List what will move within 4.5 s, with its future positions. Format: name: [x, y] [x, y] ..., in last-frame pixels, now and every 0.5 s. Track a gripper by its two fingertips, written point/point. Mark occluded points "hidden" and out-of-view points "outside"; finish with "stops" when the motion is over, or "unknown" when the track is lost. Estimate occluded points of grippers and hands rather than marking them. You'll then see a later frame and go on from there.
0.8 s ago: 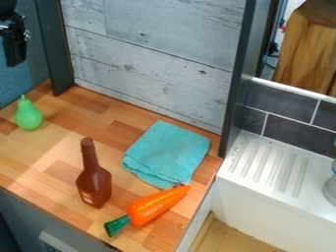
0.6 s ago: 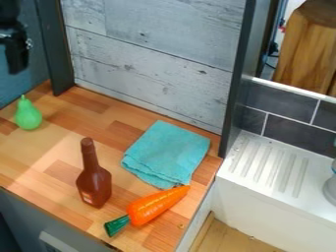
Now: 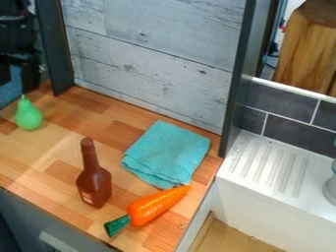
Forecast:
black robot gripper: [3, 83]/[30, 90] [10, 102]/[38, 109] [15, 109]/[39, 115] [14, 110]/[33, 114] outside outside outside outside outside outside

